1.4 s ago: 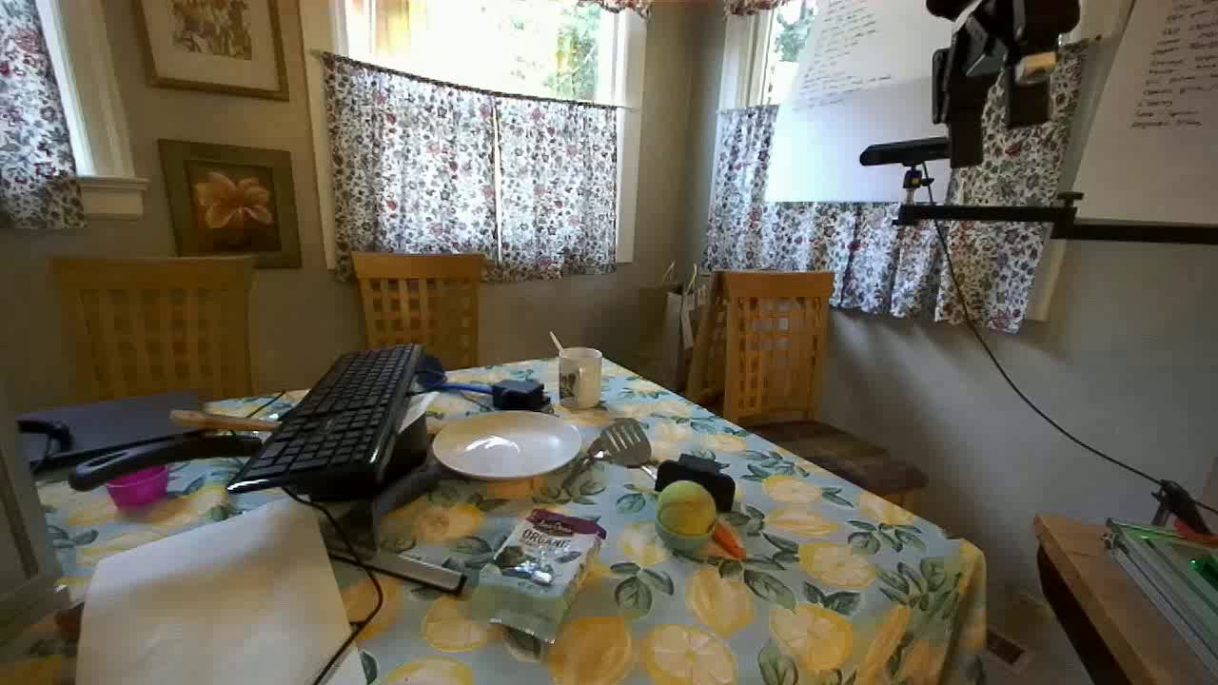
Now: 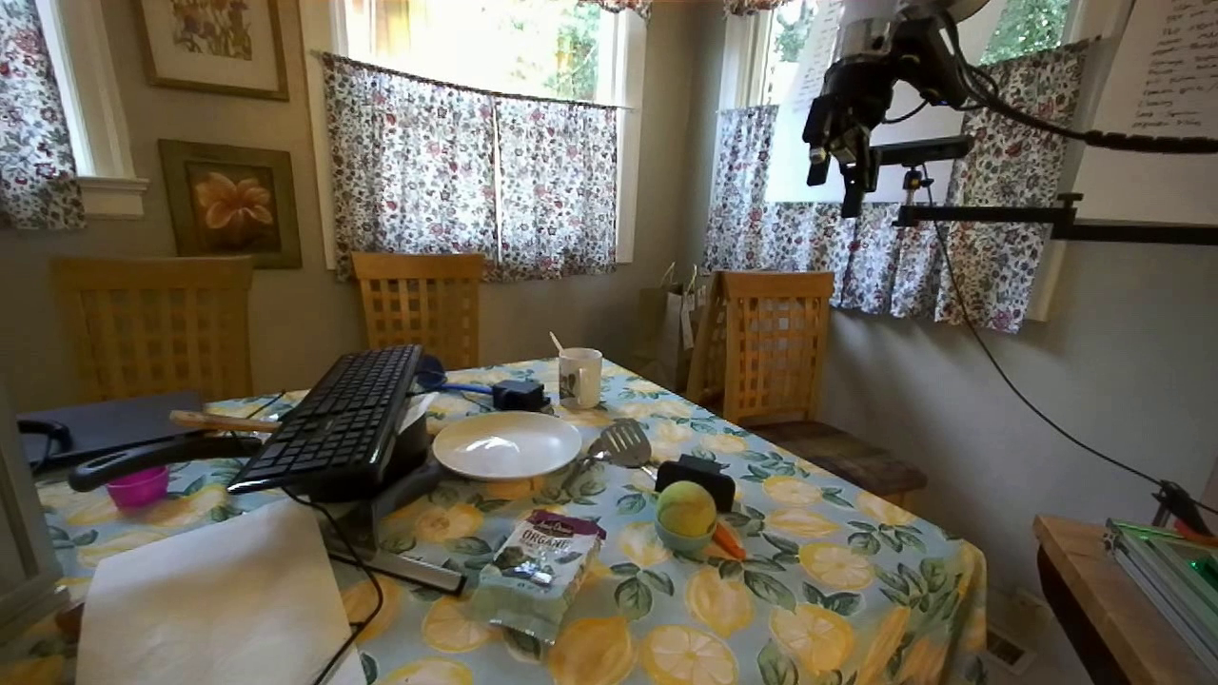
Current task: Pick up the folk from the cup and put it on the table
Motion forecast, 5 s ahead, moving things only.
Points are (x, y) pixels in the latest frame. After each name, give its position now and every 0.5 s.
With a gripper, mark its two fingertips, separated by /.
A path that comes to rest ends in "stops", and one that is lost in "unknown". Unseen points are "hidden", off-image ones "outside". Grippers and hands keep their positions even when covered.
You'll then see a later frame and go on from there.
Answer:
gripper: (850, 217)/(818, 189) (820, 215)/(775, 186) (739, 230)/(688, 209) (729, 255)/(683, 240) (725, 253)/(680, 237) (706, 245)/(665, 225) (654, 264)/(610, 246) (662, 265)/(619, 249) (654, 294)/(610, 287) (633, 299)/(589, 303) (622, 299)/(579, 299)

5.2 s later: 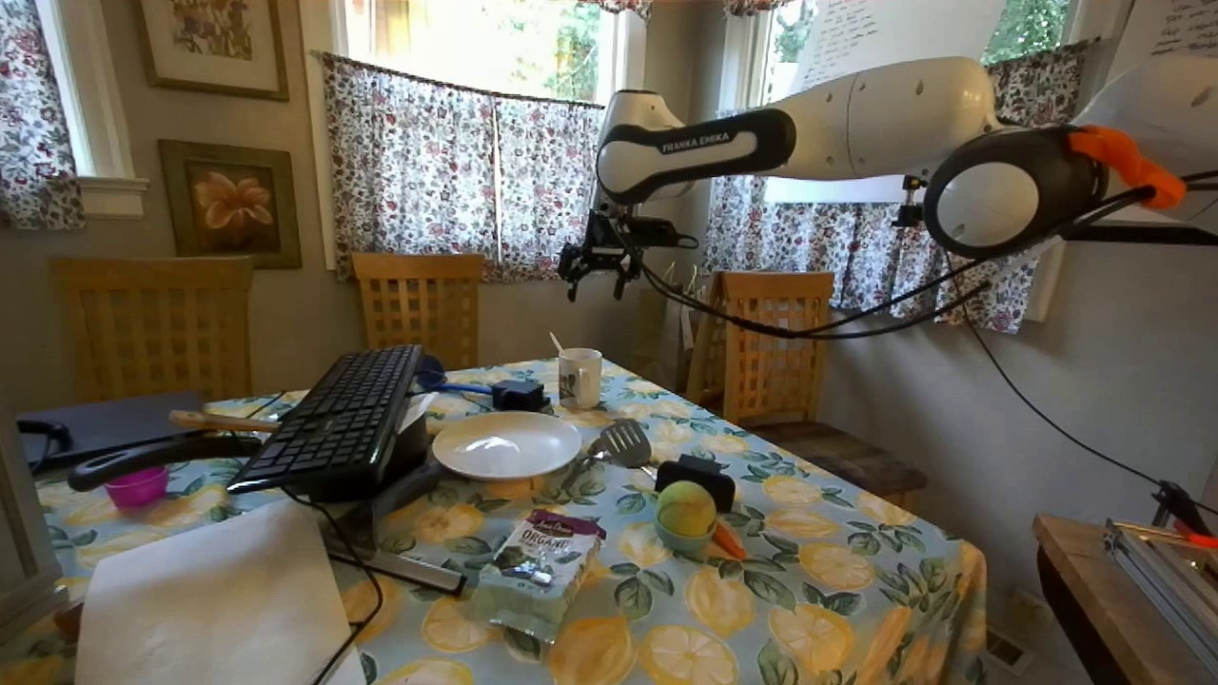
gripper: (617, 297)/(574, 299) (605, 313)/(565, 326) (607, 313)/(569, 329) (594, 308)/(557, 324) (563, 316)/(532, 334) (572, 335)/(538, 352) (571, 342)/(547, 353) (564, 342)/(559, 344) (557, 334)/(556, 335) (596, 315)/(575, 326) (609, 312)/(571, 335)

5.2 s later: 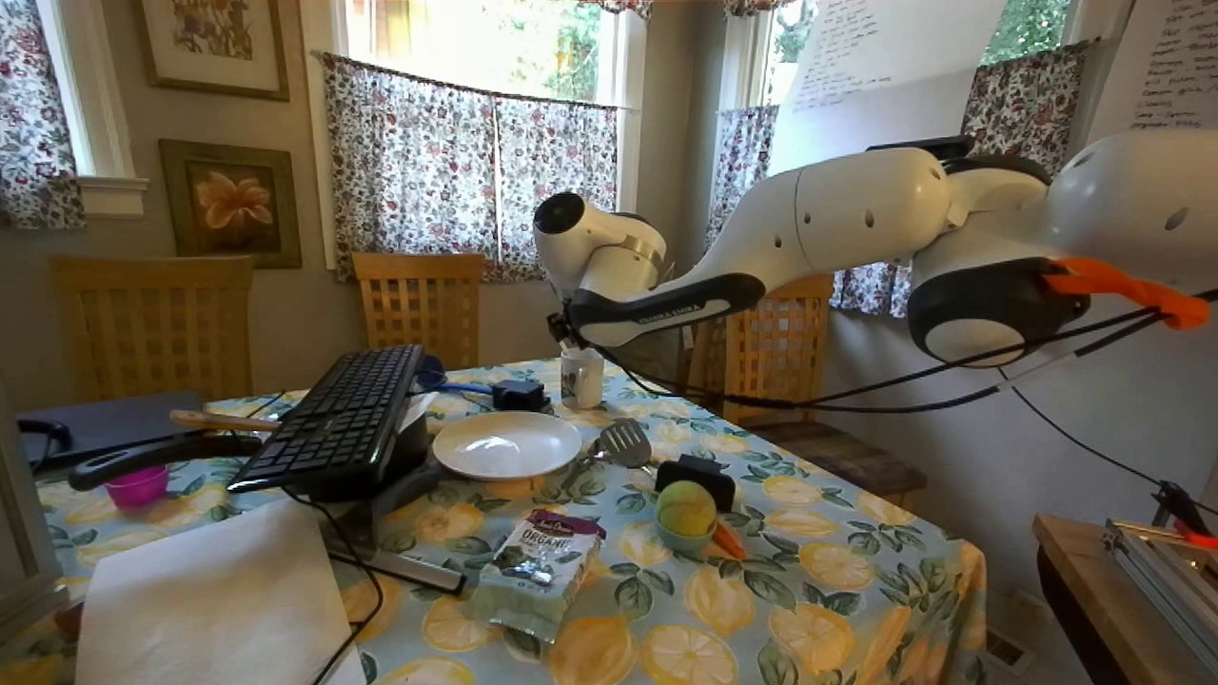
white plastic fork: (569, 365) (569, 365) (569, 365) (570, 366) (571, 367) (571, 363) (567, 352) (552, 325) (532, 325) (522, 360) (535, 377)
gripper: (610, 312)/(572, 336) (589, 306)/(552, 329) (587, 323)/(552, 342) (583, 331)/(550, 350) (575, 336)/(556, 347) (568, 339)/(562, 342) (550, 322)/(544, 324) (538, 286)/(532, 288) (515, 288)/(508, 290) (496, 340)/(490, 343) (517, 348)/(510, 352)

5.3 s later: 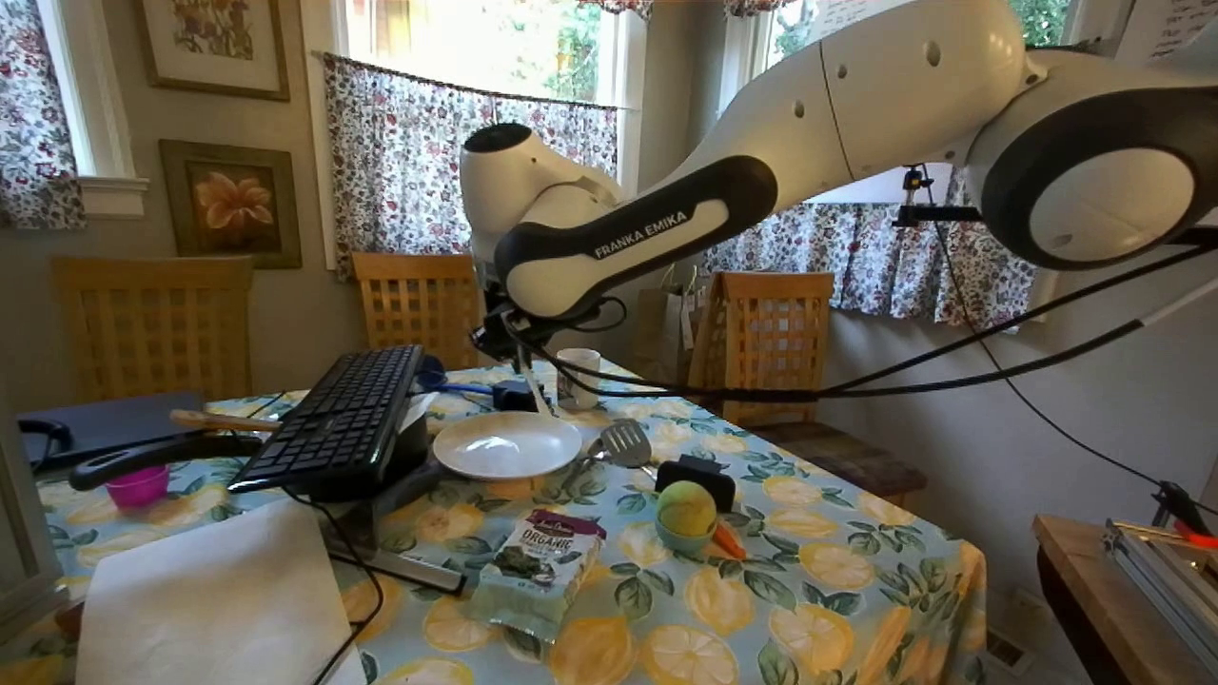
white plastic fork: (535, 388) (562, 452) (564, 448) (565, 439) (607, 471) (661, 500) (657, 483) (593, 465) (578, 479) (654, 492) (716, 481)
yellow-green tennis ball: (685, 508) (685, 508) (685, 508) (685, 508) (686, 508) (703, 506) (719, 504) stops
small teal cup: (685, 533) (685, 533) (685, 533) (685, 533) (685, 533) (701, 530) (718, 527) stops
orange toy carrot: (725, 538) (725, 538) (725, 538) (725, 538) (725, 538) (738, 535) (752, 531) stops
gripper: (525, 362)/(517, 365) (563, 408)/(554, 410) (581, 421)/(571, 422) (572, 405)/(563, 406) (594, 413)/(583, 414) (692, 438)/(681, 438) (680, 444)/(669, 443) (583, 404)/(572, 403) (570, 439)/(557, 439) (650, 433)/(637, 436) (701, 413)/(689, 417)

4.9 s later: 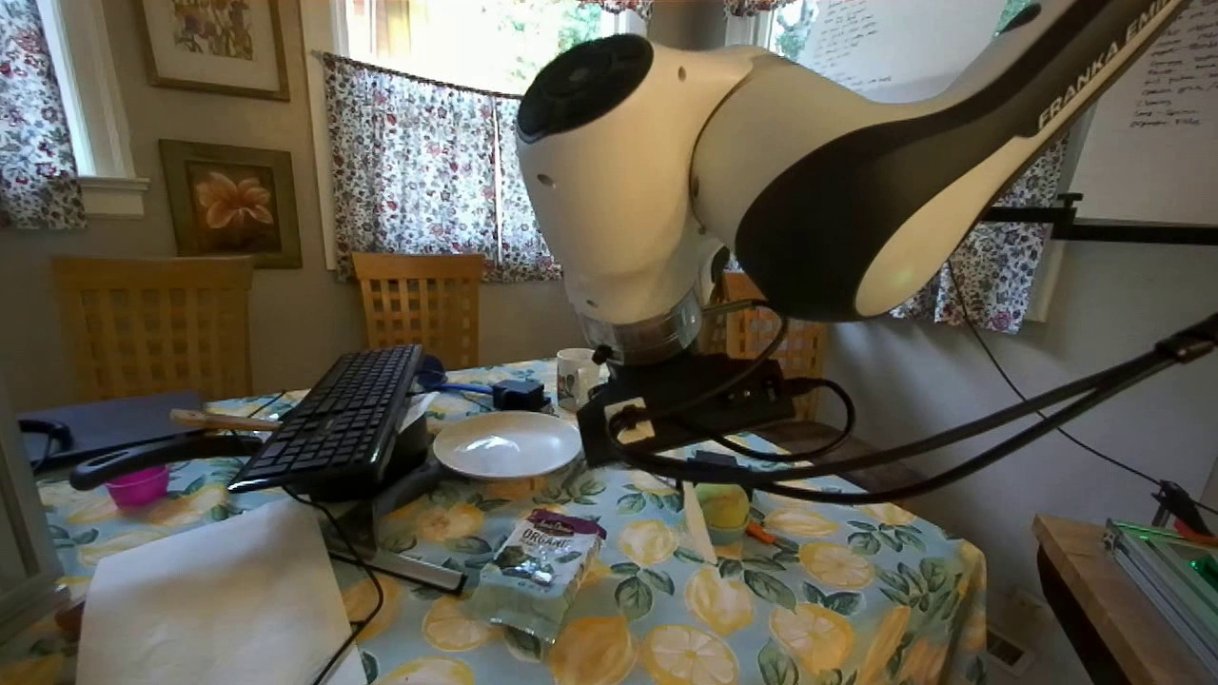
white plastic fork: (691, 499) (782, 437) (811, 427) (807, 419) (778, 421) (778, 426) (767, 437) (743, 446) (738, 457) (742, 446) (749, 443)
gripper: (672, 428)/(659, 431) (766, 380)/(754, 385) (798, 375)/(786, 381) (792, 372)/(782, 379) (760, 384)/(752, 391) (760, 390)/(752, 397) (755, 400)/(748, 406) (728, 407)/(721, 413) (718, 414)/(711, 421) (723, 413)/(717, 421) (729, 415)/(724, 424)

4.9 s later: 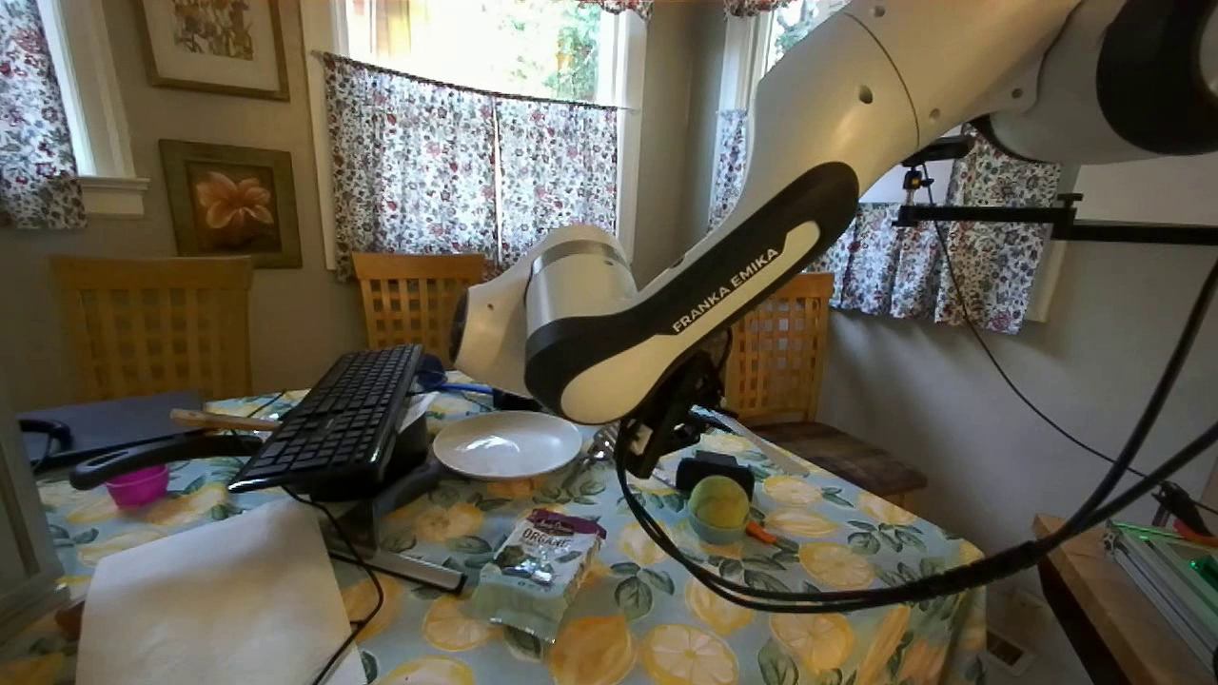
white plastic fork: (754, 443) (736, 443) (728, 448) (720, 451) (719, 479) (723, 499) hidden hidden hidden hidden hidden
gripper: (730, 413)/(725, 422) (719, 417)/(714, 426) (707, 420)/(702, 428) (705, 421)/(700, 430) (691, 445)/(686, 454) (682, 461)/(678, 470) (679, 411)/(676, 422) (699, 417)/(698, 428) (702, 424)/(700, 434) (698, 418)/(696, 428) (695, 406)/(693, 416)

